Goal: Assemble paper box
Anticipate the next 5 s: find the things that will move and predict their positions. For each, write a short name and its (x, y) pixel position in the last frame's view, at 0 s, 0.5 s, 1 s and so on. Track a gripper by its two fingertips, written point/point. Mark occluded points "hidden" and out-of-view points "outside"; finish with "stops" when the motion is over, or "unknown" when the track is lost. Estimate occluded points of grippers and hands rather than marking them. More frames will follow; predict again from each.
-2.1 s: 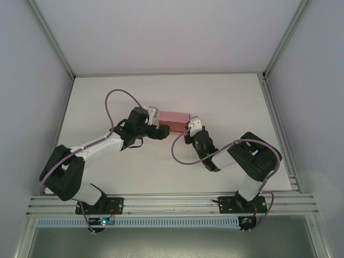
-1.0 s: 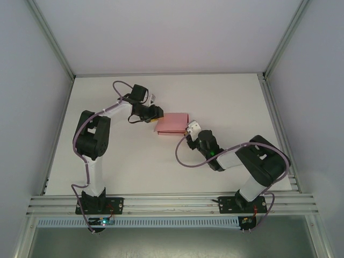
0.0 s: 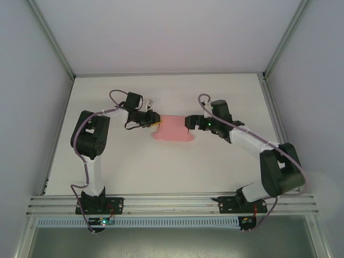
pink paper box: (174, 128) (172, 127) (176, 120) (180, 112) (184, 106) (183, 112) (180, 111) (179, 113) (176, 127) (173, 134) (173, 133)
robot's left gripper: (160, 123)/(162, 122) (158, 124)/(159, 122) (157, 122)/(158, 121) (150, 103)/(162, 102) (169, 102)/(177, 121) (167, 105)/(173, 123) (171, 110)/(173, 118) (170, 112)/(172, 119) (166, 130)/(167, 136) (164, 133)/(165, 139) (165, 133)/(166, 138)
robot's right gripper: (185, 120)/(200, 120) (178, 122)/(190, 127) (175, 120)/(180, 124) (177, 116)/(181, 119) (191, 100)/(194, 106) (191, 108)/(193, 115) (188, 105)/(190, 112) (202, 82)/(206, 100) (224, 85)/(235, 89) (191, 121)/(199, 115) (186, 125)/(191, 122)

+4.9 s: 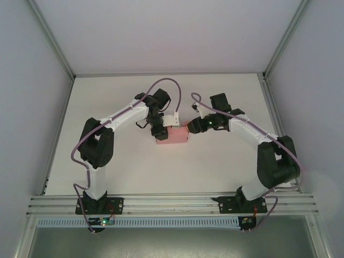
pink paper box: (173, 133) (173, 133) (173, 128) (171, 128) (170, 129) (169, 131) (167, 133) (166, 134) stops
robot's left gripper: (165, 133)/(166, 138) (165, 132)/(166, 138) (166, 128)/(167, 134) (163, 128)/(165, 134) (164, 129)/(166, 134) (163, 129)/(165, 134) (163, 127)/(167, 134) (160, 116)/(170, 129) (146, 129)/(156, 135) (146, 131)/(152, 133) (147, 130)/(147, 130)
robot's right gripper: (187, 127)/(191, 124) (188, 122)/(188, 122) (186, 116)/(186, 116) (183, 115)/(183, 115) (183, 115)/(183, 115) (184, 120)/(184, 120) (183, 120)/(183, 120) (180, 122)/(180, 121) (179, 122)/(179, 122) stops

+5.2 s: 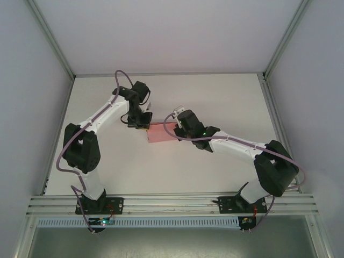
pink paper box: (163, 132) (163, 132) (164, 133) (165, 131) (165, 128) (166, 127) (166, 127) (167, 127) (169, 126) stops
robot's left gripper: (147, 130)/(147, 130) (148, 131)/(148, 131) (148, 138)/(148, 138) (149, 135)/(149, 135) (150, 133)/(150, 133) (148, 132)/(155, 133) (141, 127)/(156, 122) (147, 130)/(157, 124) (156, 127)/(159, 126) (161, 124)/(163, 125) (152, 116)/(167, 116)
robot's right gripper: (177, 125)/(177, 124) (177, 124)/(177, 124) (177, 124)/(177, 124) (176, 116)/(187, 114) (173, 115)/(181, 116) (176, 115)/(179, 115) (176, 114)/(179, 114) (176, 114)/(178, 114) (177, 114)/(179, 114) (181, 112)/(183, 112) (179, 110)/(184, 111)

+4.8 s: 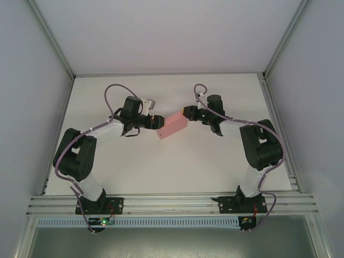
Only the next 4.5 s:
pink paper box: (172, 125) (170, 125) (170, 125) (170, 125) (170, 124) (184, 123) (185, 130) (184, 133) stops
robot's left gripper: (155, 121)/(165, 122) (145, 99)/(161, 99) (105, 109)/(123, 102) (103, 117)/(122, 110) (101, 117)/(120, 111) (98, 123)/(117, 116) (97, 123)/(116, 117) (96, 124)/(115, 119) (94, 127)/(113, 123) (102, 125)/(119, 123)
robot's right gripper: (181, 110)/(182, 110) (175, 104)/(187, 102) (167, 124)/(168, 105) (173, 128)/(171, 111) (172, 125)/(171, 119) (188, 121)/(189, 115) (184, 139)/(189, 121) (200, 120)/(218, 108) (229, 121)/(249, 121) (223, 118)/(241, 118)

